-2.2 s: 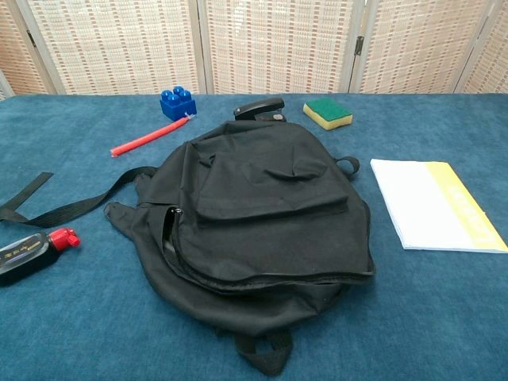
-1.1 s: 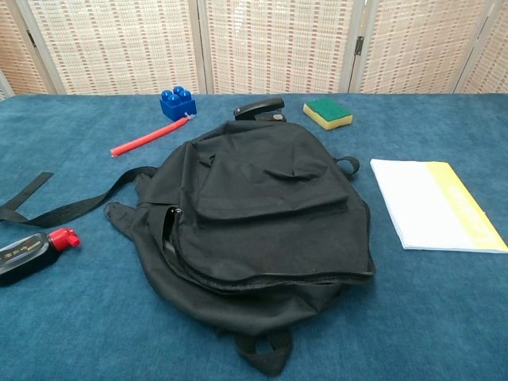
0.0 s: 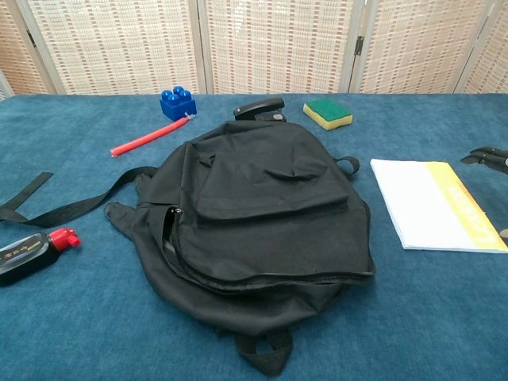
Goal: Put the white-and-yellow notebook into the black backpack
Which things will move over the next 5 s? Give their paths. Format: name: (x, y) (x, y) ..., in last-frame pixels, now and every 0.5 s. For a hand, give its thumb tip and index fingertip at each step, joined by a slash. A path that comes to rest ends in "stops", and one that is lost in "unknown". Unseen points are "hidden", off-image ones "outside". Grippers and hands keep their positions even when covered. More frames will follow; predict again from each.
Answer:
white-and-yellow notebook: (433, 206) (421, 206) (415, 207) (414, 207) (414, 207) (413, 207) (412, 207) (406, 205) (387, 192) (377, 180) (378, 175)
right robot hand: (500, 233)/(461, 160) (480, 238)/(437, 165) (466, 233)/(418, 157) (474, 218)/(430, 158) (470, 223)/(427, 168) (463, 232)/(420, 179) (462, 231)/(417, 182) (456, 229)/(410, 177) (433, 206)/(392, 154) (409, 194)/(370, 145) (402, 191)/(366, 152)

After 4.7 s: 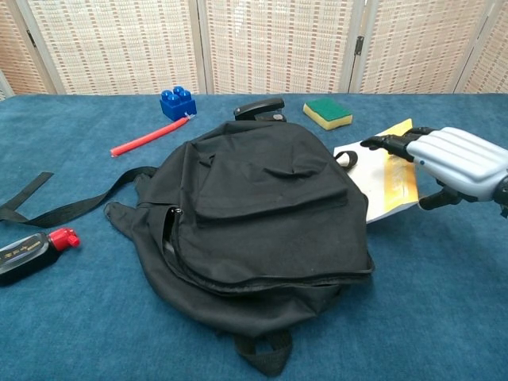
white-and-yellow notebook: (375, 175) (380, 175) (382, 183) (380, 183) (410, 165) (437, 109) (456, 34) (458, 54) (463, 61) (465, 68) (462, 71)
left robot hand: outside outside outside outside outside (0, 197)/(62, 99) (63, 222)/(140, 133) (165, 264)/(241, 188) (189, 283)/(258, 214) (207, 277)/(256, 222) (220, 267)/(251, 231)
right robot hand: (399, 191)/(361, 144) (403, 191)/(370, 158) (407, 193)/(389, 182) (405, 194)/(403, 191) (441, 173)/(443, 166) (485, 119)/(488, 108) outside (506, 65)/(506, 44) (506, 71)/(506, 51) (506, 79)/(506, 59) (506, 83)/(506, 63)

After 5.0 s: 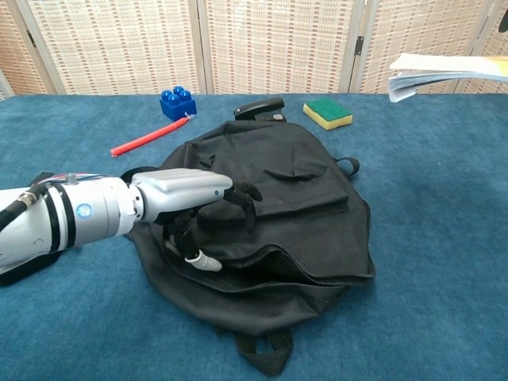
white-and-yellow notebook: (462, 71) (460, 75) (459, 60) (418, 39) (348, 171) (271, 218) (238, 224) (234, 215) (235, 207) (245, 204) (251, 211)
black backpack: (251, 228) (251, 228) (250, 227) (252, 216) (253, 206) (253, 206) (253, 204) (253, 202) (253, 202) (253, 205) (253, 207)
left robot hand: (220, 267)/(251, 231) (228, 269)/(237, 245) (233, 233)/(233, 215) (230, 144)/(225, 129) (231, 115)/(224, 102) (233, 114)/(226, 101) (228, 113)/(221, 100) (224, 110)/(218, 97) (224, 110)/(218, 97) (224, 114)/(220, 100) (224, 114)/(220, 101)
right robot hand: (506, 83)/(506, 63) (506, 86)/(506, 67) (506, 71)/(506, 51) (506, 45)/(506, 16) (446, 183)/(462, 151) (352, 220)/(350, 201) (295, 230)/(294, 216) (277, 229)/(279, 219) (270, 220)/(274, 212) (277, 221)/(241, 168) (297, 224)/(242, 151)

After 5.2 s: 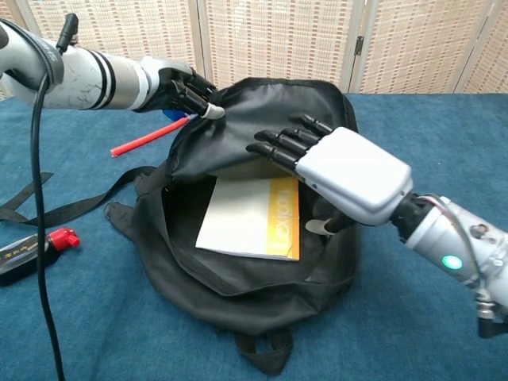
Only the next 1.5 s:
black backpack: (252, 208) (251, 224) stops
left robot hand: (223, 113)/(220, 101) (211, 117)/(217, 106) (108, 105)/(119, 78) outside
right robot hand: (306, 225)/(247, 148) (403, 230)/(337, 138) (491, 178)/(449, 88) outside

